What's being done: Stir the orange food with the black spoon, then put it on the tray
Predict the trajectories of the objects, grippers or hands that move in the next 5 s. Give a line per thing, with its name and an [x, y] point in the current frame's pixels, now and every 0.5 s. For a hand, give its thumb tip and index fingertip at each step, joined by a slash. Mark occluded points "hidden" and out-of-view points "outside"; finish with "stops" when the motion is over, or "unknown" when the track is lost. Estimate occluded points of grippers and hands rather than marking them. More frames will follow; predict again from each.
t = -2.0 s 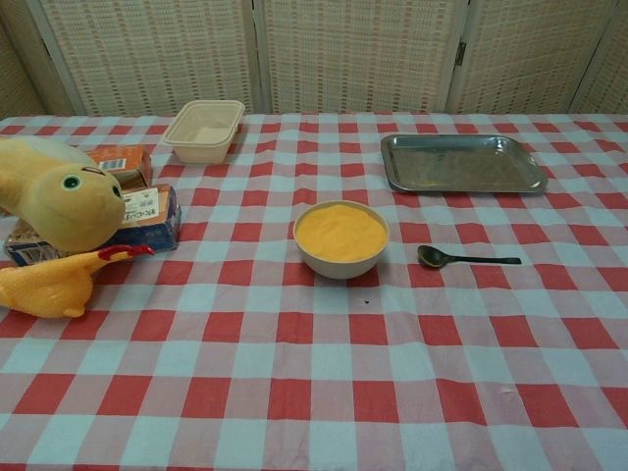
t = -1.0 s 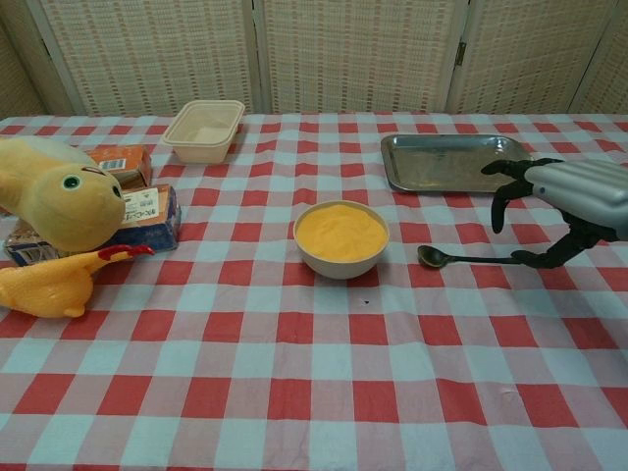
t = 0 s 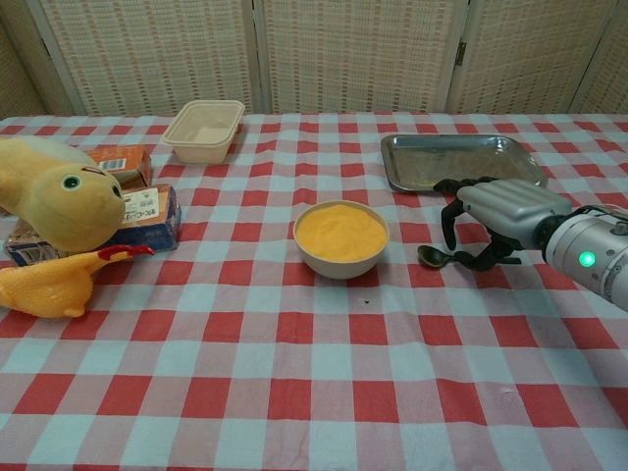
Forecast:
black spoon: [465, 259] [465, 259] [464, 258] [465, 245] [419, 208] [369, 209] [353, 218] [353, 222] stops
five-fingered robot hand: [454, 255]/[451, 248] [456, 262]/[450, 254] [449, 263]/[446, 255] [450, 251]/[448, 243] [406, 213]/[405, 205] [360, 216]/[357, 208] [355, 223]/[347, 210] [381, 213]/[371, 197] [395, 211]/[389, 201] [399, 217]/[394, 211] [401, 219]/[397, 213]

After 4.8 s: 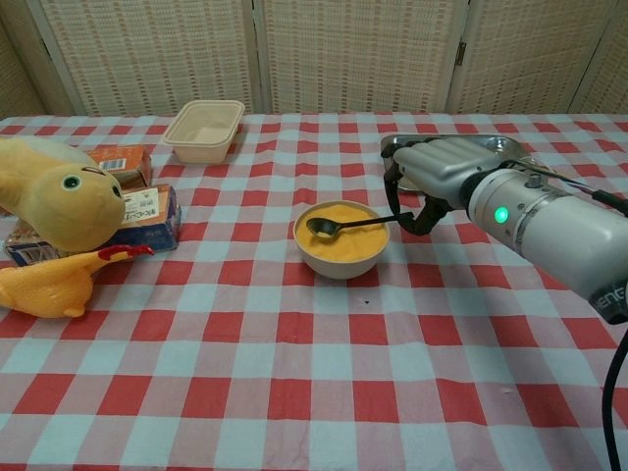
black spoon: [356, 224] [358, 225] [359, 227] [359, 226] [359, 226] [359, 226] [358, 225] [355, 214] [360, 195] [369, 183] [364, 199]
five-fingered robot hand: [400, 220]/[396, 214] [402, 219]/[397, 213] [402, 219]/[396, 212] [403, 219]/[399, 212] [404, 219]/[399, 212] [405, 217]/[400, 211] [404, 217]/[400, 212] [402, 203]/[397, 197] [404, 175]/[398, 169] [405, 153]/[396, 146] [397, 166]/[388, 160]

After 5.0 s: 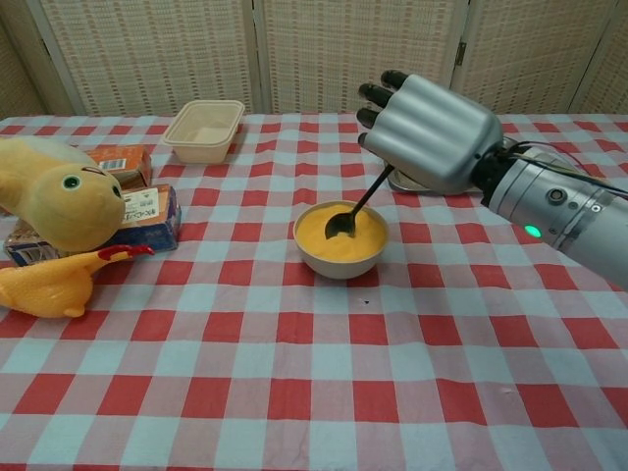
black spoon: [364, 199] [368, 183] [369, 184] [366, 199] [366, 190] [365, 189] [364, 192] [356, 208] [365, 196] [360, 185] [354, 201]
five-fingered robot hand: [397, 166]/[388, 160] [408, 148]/[399, 141] [400, 153]/[391, 146] [395, 168]/[387, 162] [402, 157]/[392, 149] [395, 156]/[385, 149] [387, 158]/[377, 153] [376, 176]/[366, 171] [381, 167]/[372, 163] [381, 154]/[371, 149] [374, 170]/[364, 165]

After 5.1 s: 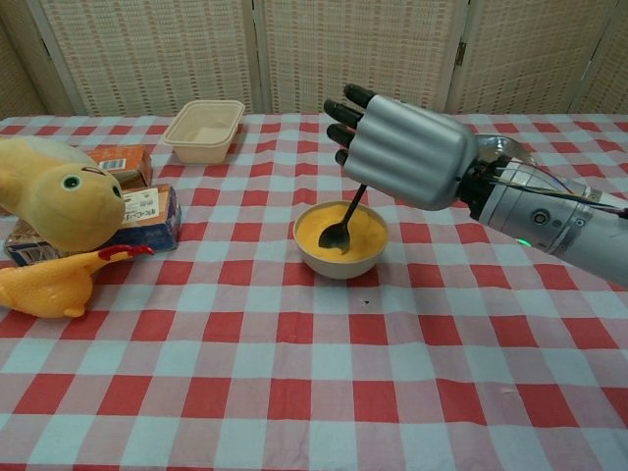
black spoon: [352, 206] [365, 195] [362, 178] [358, 175] [353, 186] [344, 187] [337, 179] [363, 171] [425, 135] [464, 129] [459, 161]
five-fingered robot hand: [372, 175]/[362, 170] [383, 166]/[373, 162] [381, 149]/[372, 145] [378, 147]/[368, 142] [372, 158]/[362, 153] [360, 157]/[350, 152] [345, 153]/[334, 150] [374, 145]/[363, 143] [459, 117]/[452, 112] [508, 126]/[506, 119] [503, 154]/[501, 134]

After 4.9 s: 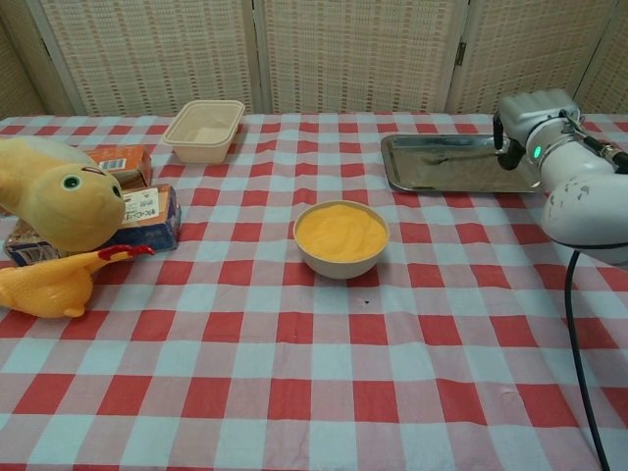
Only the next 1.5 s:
black spoon: [461, 157] [452, 180] stops
five-fingered robot hand: [501, 159]/[498, 147] [510, 136]/[509, 83] outside outside

